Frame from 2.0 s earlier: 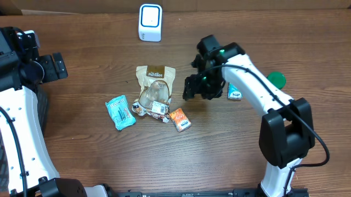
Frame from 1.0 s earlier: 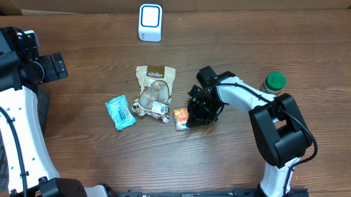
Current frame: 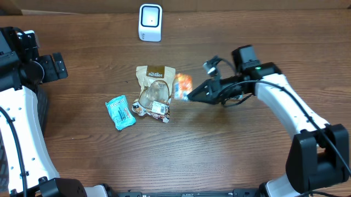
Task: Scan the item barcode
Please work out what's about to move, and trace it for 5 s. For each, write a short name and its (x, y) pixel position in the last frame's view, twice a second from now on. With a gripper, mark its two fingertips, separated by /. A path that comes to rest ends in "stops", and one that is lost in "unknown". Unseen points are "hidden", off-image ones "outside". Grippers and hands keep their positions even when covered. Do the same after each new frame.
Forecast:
small orange tissue pack: (183, 87) (189, 79) (188, 94) (181, 49) hidden hidden hidden (176, 19) (207, 52) (239, 89) (240, 88)
robot's right gripper: (189, 99)/(189, 99) (195, 93)/(195, 93) (191, 110)/(191, 110) (189, 54)/(189, 54) (176, 2)/(176, 2) (161, 21)/(161, 21) (161, 18)/(161, 18) (166, 21)/(166, 21) (224, 67)/(224, 67) (240, 94)/(244, 95) (233, 80)/(249, 83)

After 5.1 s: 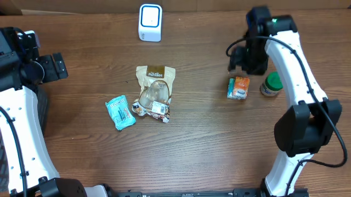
beige and brown snack pouch: (155, 93) (155, 93) (155, 92) (156, 91) (159, 90) (165, 91) (171, 91) (185, 60) (185, 60) (178, 70) (167, 93)
robot's right gripper: (229, 70)/(246, 73) (175, 78)/(180, 77) (148, 98)/(154, 96) (148, 97)/(160, 93) (140, 93)/(151, 89) (144, 122)/(155, 116) (187, 91)/(203, 88) (182, 67)/(197, 67) (185, 39)/(202, 38) (177, 67)/(190, 66) (168, 89)/(178, 85)

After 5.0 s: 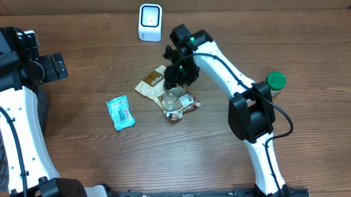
beige and brown snack pouch: (167, 93) (167, 93) (167, 98) (166, 103) (173, 97) (182, 77) (184, 73) (183, 79) (184, 88) (185, 99) (185, 99)
robot's right gripper: (168, 89)/(178, 85) (159, 116)/(171, 111) (158, 122)/(170, 117) (173, 124)/(186, 119) (195, 94)/(209, 89) (188, 77)/(203, 71) (176, 46)/(197, 40) (163, 66)/(180, 60) (153, 99)/(169, 91) (160, 91)/(180, 83) (187, 75)/(211, 68)

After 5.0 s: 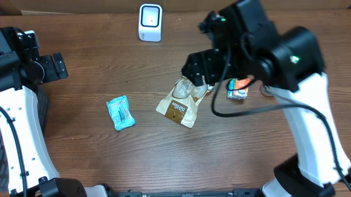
beige and brown snack pouch: (185, 99) (185, 98) (184, 97) (180, 97) (175, 96) (171, 100) (169, 104) (163, 103) (167, 98) (172, 81) (180, 66)
robot's right gripper: (187, 75)/(211, 68) (197, 95)/(219, 95) (189, 96)/(209, 100) (185, 104)/(199, 110) (187, 106)/(189, 106) (176, 107)/(179, 106) (176, 101)/(191, 101) (170, 106)/(175, 107) (175, 103)/(175, 103) (178, 88)/(178, 88) (184, 60)/(184, 60)

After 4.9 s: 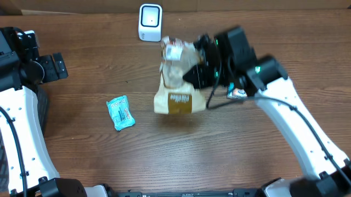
beige and brown snack pouch: (180, 77) (179, 24) (177, 12) (177, 12) (167, 14) (166, 20) (171, 68) (200, 86) (222, 89) stops
robot's right gripper: (185, 75)/(185, 75) (176, 11)/(176, 11) (172, 7)/(172, 7) (171, 12)/(171, 12) (165, 16)/(165, 16) (163, 22)/(163, 22) (171, 60)/(171, 60) (203, 80)/(203, 80) (233, 82)/(244, 82) (220, 68)/(241, 70) (152, 86)/(165, 83)

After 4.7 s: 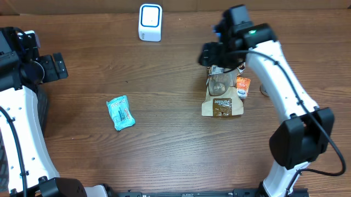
light blue wipes packet: (120, 112) (120, 112) (120, 112) (126, 113) (135, 113) (149, 108) (158, 105) (159, 106) (161, 105) (174, 94) (177, 86)
robot's right gripper: (199, 63)/(216, 64) (139, 104)/(150, 101) (129, 115)/(138, 112) (131, 119)/(131, 119) (156, 113)/(156, 113) (165, 108)/(177, 105) (162, 111)/(174, 109) (164, 112)/(169, 112) (167, 112)/(167, 112) (189, 95)/(189, 95) (190, 97)/(190, 97)

